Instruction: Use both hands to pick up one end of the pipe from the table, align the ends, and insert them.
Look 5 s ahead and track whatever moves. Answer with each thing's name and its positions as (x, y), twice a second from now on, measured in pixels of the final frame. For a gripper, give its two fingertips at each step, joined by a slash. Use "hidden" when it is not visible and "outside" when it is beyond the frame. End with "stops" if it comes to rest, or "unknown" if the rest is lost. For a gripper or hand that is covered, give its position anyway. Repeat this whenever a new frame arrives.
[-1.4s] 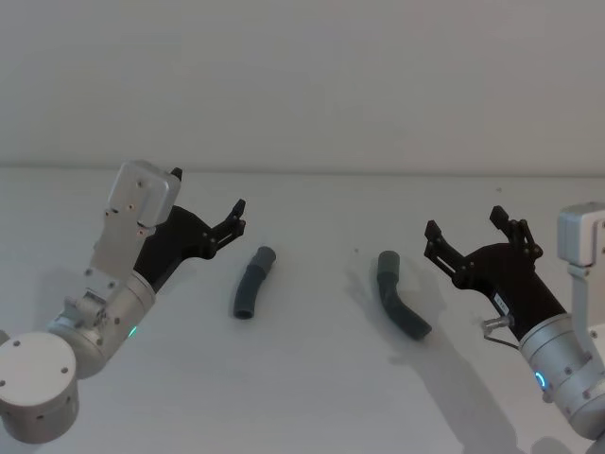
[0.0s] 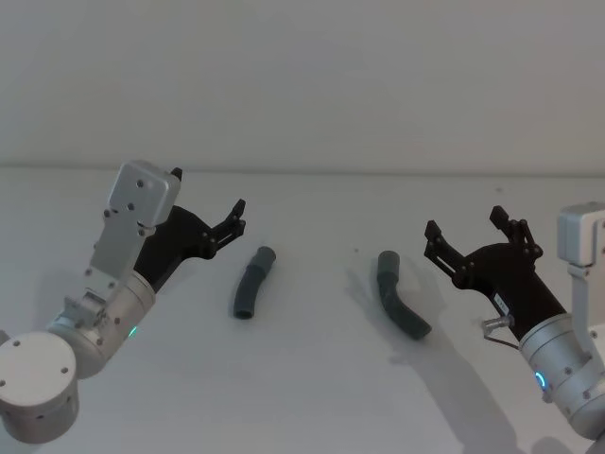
robot's left gripper: (182, 172)/(241, 205) (182, 172)/(241, 205) (182, 172)/(241, 205) (187, 174)/(246, 206) (204, 184)/(260, 214) (226, 206)/(277, 238) (223, 222)/(273, 252) (228, 234)/(276, 264) (239, 242)/(285, 273) (237, 254)/(283, 285) (235, 259)/(282, 290)
robot's right gripper: (432, 222)/(495, 207) (432, 222)/(495, 207) (432, 222)/(495, 207) (431, 225)/(492, 209) (418, 230)/(474, 213) (403, 234)/(457, 219) (388, 241)/(441, 225) (378, 254)/(429, 236) (373, 267)/(423, 248) (369, 278)/(418, 257) (364, 290)/(412, 266)

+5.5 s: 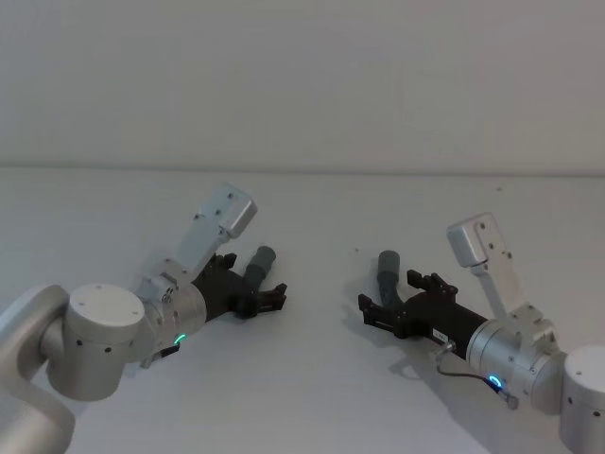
gray pipe with white connector: (254, 280) (254, 280) (254, 280) (254, 280) (254, 280) (254, 280) (256, 270) (263, 244) (269, 219) (285, 193) (295, 181)
gray pipe with wide socket: (397, 297) (397, 297) (393, 297) (389, 297) (386, 297) (384, 297) (387, 288) (398, 264) (409, 241) (429, 223) (453, 216)
robot's left gripper: (235, 259)/(282, 291) (236, 258)/(282, 290) (236, 258)/(283, 290) (237, 259)/(282, 289) (247, 265)/(272, 282) (251, 268)/(267, 279) (251, 267)/(267, 278) (255, 237)/(270, 250) (270, 201)/(283, 218) (292, 174)/(300, 197) (307, 166)/(308, 191)
robot's right gripper: (361, 298)/(409, 272) (361, 303)/(408, 277) (360, 305)/(406, 279) (369, 299)/(396, 284) (381, 295)/(388, 291) (382, 295)/(388, 292) (383, 294)/(388, 291) (390, 268)/(395, 264) (408, 235)/(413, 231) (430, 217)/(435, 212) (455, 215)/(459, 208)

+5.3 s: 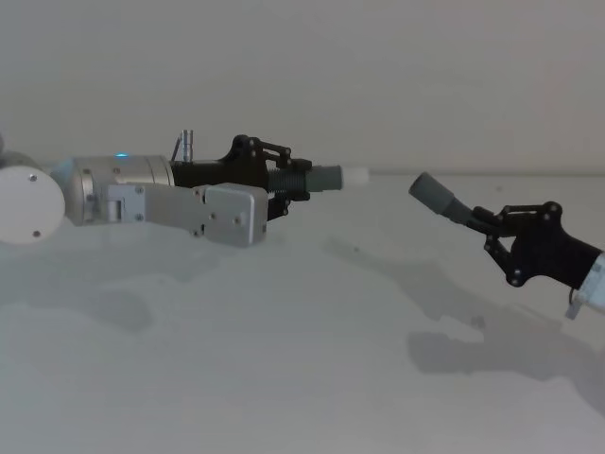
gray pipe with wide socket: (467, 216) (457, 226) (435, 229) (432, 221) (438, 209) (443, 201) (442, 199) (437, 198) (434, 197) (430, 197) (428, 197)
robot's right gripper: (471, 218)/(474, 212) (459, 229)/(462, 223) (432, 232)/(434, 225) (429, 224)/(431, 217) (435, 213)/(436, 206) (443, 201)/(444, 194) (442, 201)/(443, 194) (436, 200)/(437, 193) (432, 198)/(433, 191) (428, 200)/(429, 193) (426, 200)/(427, 194)

